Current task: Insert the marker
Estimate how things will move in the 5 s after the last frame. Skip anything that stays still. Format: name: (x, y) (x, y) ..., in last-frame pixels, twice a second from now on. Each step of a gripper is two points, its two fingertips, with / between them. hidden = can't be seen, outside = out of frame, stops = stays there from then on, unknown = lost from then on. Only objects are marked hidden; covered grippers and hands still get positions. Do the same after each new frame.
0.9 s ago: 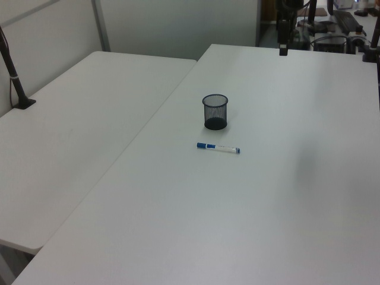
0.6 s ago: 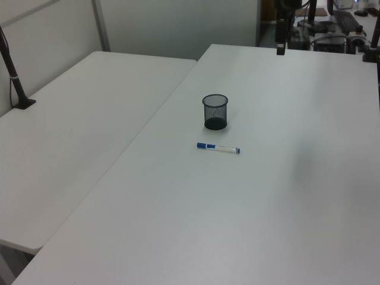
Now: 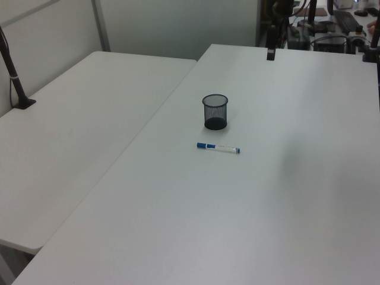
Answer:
blue and white marker: (218, 148) (218, 148) (218, 148) (218, 148) (218, 148) (217, 147) (210, 121) (208, 84) (211, 69) (210, 81) (209, 90)
gripper: (277, 48)/(271, 59) (255, 71)/(250, 83) (236, 102)/(229, 115) (221, 126)/(212, 139) (211, 137)/(200, 149) (204, 143)/(201, 146) (196, 126)/(194, 128) (198, 72)/(195, 74) (201, 58)/(198, 59) (198, 77)/(195, 79) (197, 81)/(194, 83)

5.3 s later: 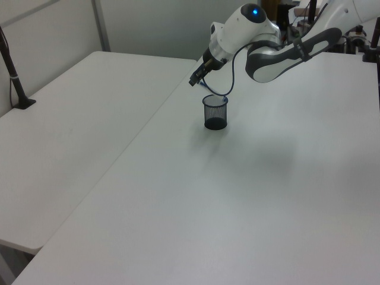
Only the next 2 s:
blue and white marker: (210, 90) (214, 108) stops
gripper: (198, 78)/(191, 84) (198, 71)/(184, 82) (209, 75)/(194, 89) (249, 56)/(240, 71) (283, 39)/(277, 50)

